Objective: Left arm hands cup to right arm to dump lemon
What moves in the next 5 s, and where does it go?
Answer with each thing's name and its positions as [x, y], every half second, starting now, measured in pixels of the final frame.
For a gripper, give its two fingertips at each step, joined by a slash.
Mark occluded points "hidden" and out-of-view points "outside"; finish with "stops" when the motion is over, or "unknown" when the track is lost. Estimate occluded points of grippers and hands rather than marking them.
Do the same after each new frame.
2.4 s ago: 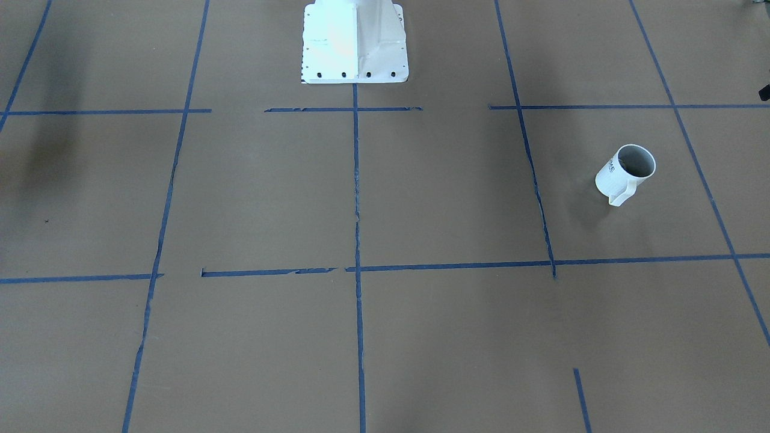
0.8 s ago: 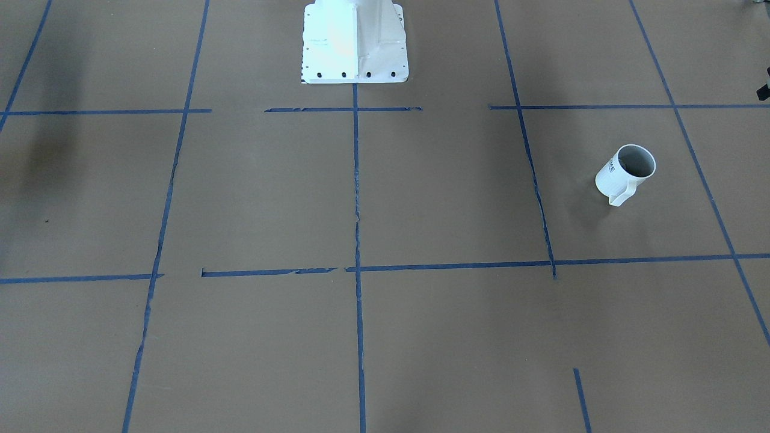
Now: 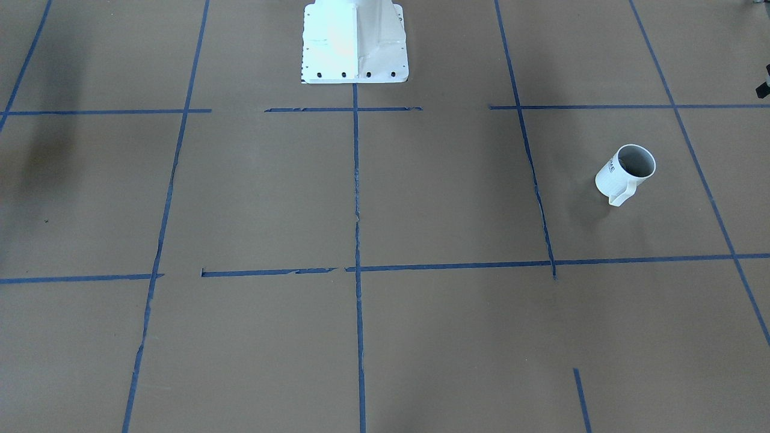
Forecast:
white mug: [624, 173] [624, 173] [624, 173] [622, 173] [615, 173] [547, 171] [478, 168] [402, 163] [354, 143] [319, 125] [313, 114]
yellow-green lemon: hidden hidden hidden hidden hidden hidden hidden [401, 162] [356, 142] [321, 124] [314, 112]
robot's left gripper: outside/[760, 95] [764, 126]/[722, 120] [698, 162]/[657, 158] [664, 173]/[626, 166] [635, 177]/[631, 177] [582, 180]/[580, 180] [467, 155]/[465, 155] [407, 152]/[405, 153] [359, 134]/[356, 135] [340, 115]/[337, 116] [333, 103]/[331, 103]
robot's right gripper: outside outside outside outside outside [57, 153]/[1, 178] [194, 173]/[141, 194] [296, 127]/[247, 141] [324, 98]/[278, 110] stops

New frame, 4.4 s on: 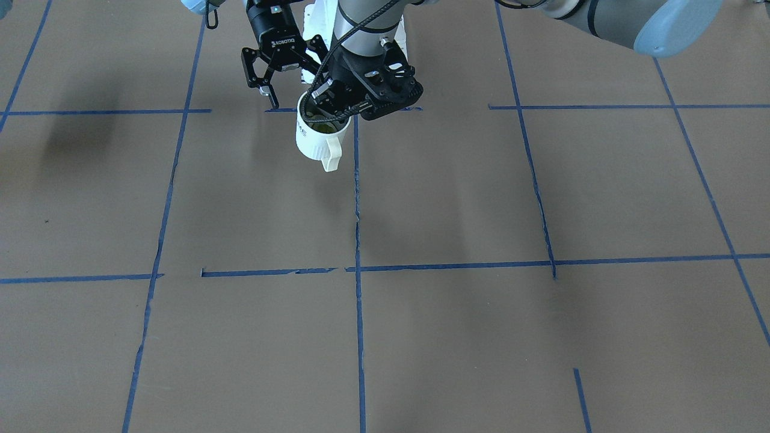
white mug: [321, 129] [315, 117] [309, 106] [304, 98] [301, 95] [299, 92] [239, 114] [160, 135] [34, 152] hidden hidden
yellow-green lemon: [322, 127] [316, 116] [310, 104] [305, 97] [301, 95] [297, 93] [237, 112] [189, 127] hidden hidden hidden
robot's left gripper: [343, 119]/[340, 120] [334, 106]/[332, 107] [329, 96]/[327, 96] [324, 87]/[322, 88] [328, 73]/[309, 77] [351, 51]/[302, 57] [397, 60]/[348, 65] [432, 77]/[385, 84] [436, 77]/[390, 83] [448, 72]/[403, 78] [454, 74]/[409, 80]
robot's right gripper: [325, 97]/[279, 108] [324, 98]/[278, 109] [324, 98]/[278, 109] [324, 99]/[278, 109] [321, 102]/[279, 111] [317, 111]/[276, 118] [296, 121]/[253, 129] [188, 156]/[142, 163] [59, 164]/[21, 173] outside outside

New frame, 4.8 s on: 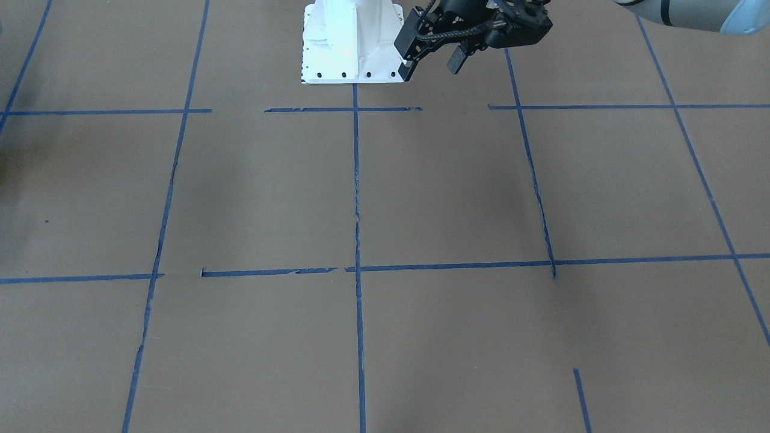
white mug: hidden hidden hidden hidden hidden hidden hidden hidden hidden [298, 167] [311, 154]
robot's left gripper: [452, 73]/[408, 79] [454, 74]/[409, 80] [452, 72]/[408, 78] [452, 71]/[407, 76] [453, 73]/[409, 78] [459, 80]/[414, 86] [456, 81]/[411, 87] [440, 85]/[394, 92] [411, 103]/[362, 112] [388, 113]/[338, 125] [372, 117]/[325, 127]
robot's right gripper: outside outside outside outside outside outside outside [33, 237]/[38, 250] [228, 215]/[189, 231] [324, 182]/[281, 191] [340, 165]/[297, 170]

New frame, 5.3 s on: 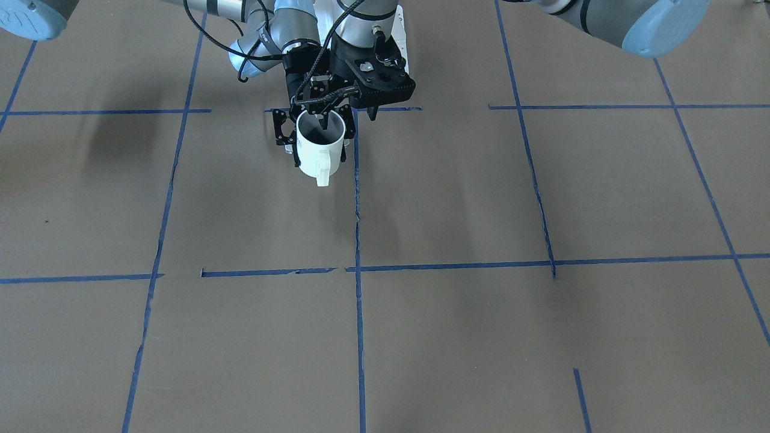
white mug: [320, 144] [323, 136] [326, 128] [325, 126] [351, 129] [431, 141] [511, 152] [581, 163] [622, 172] [639, 177] [638, 180]
robot's left gripper: [368, 118]/[324, 126] [364, 121]/[328, 127] [356, 126]/[341, 129] [348, 123]/[346, 123] [358, 114]/[355, 115] [449, 128]/[446, 128] [548, 150]/[545, 150] [611, 162]/[608, 162] [661, 175]/[659, 175] [668, 173]/[666, 173] [694, 168]/[665, 164]
robot's right gripper: [342, 161]/[300, 165] [347, 148]/[305, 153] [350, 140]/[308, 147] [346, 143]/[301, 150] [335, 156]/[293, 161] [323, 181]/[278, 189] [291, 219]/[242, 231] [208, 252]/[149, 267] [114, 223]/[52, 238] [90, 205]/[30, 220] [60, 198]/outside

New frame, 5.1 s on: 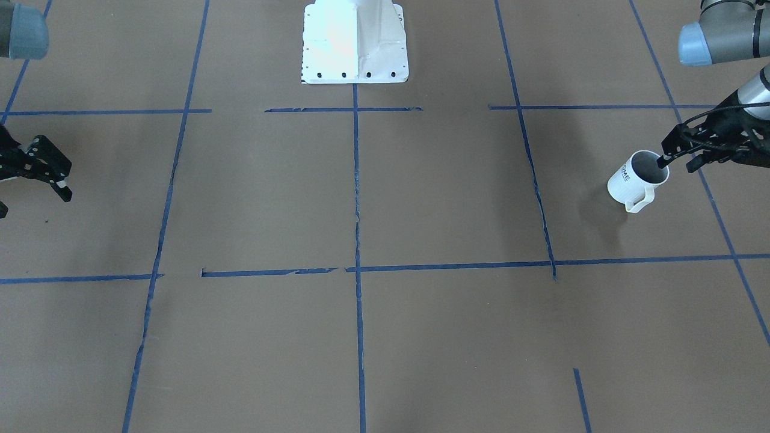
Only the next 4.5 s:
robot's left gripper: [702, 166]/[669, 161] outside/[757, 136] outside outside outside outside outside outside outside/[769, 85] outside/[765, 79]
robot's right gripper: [51, 197]/outside outside outside outside outside stops

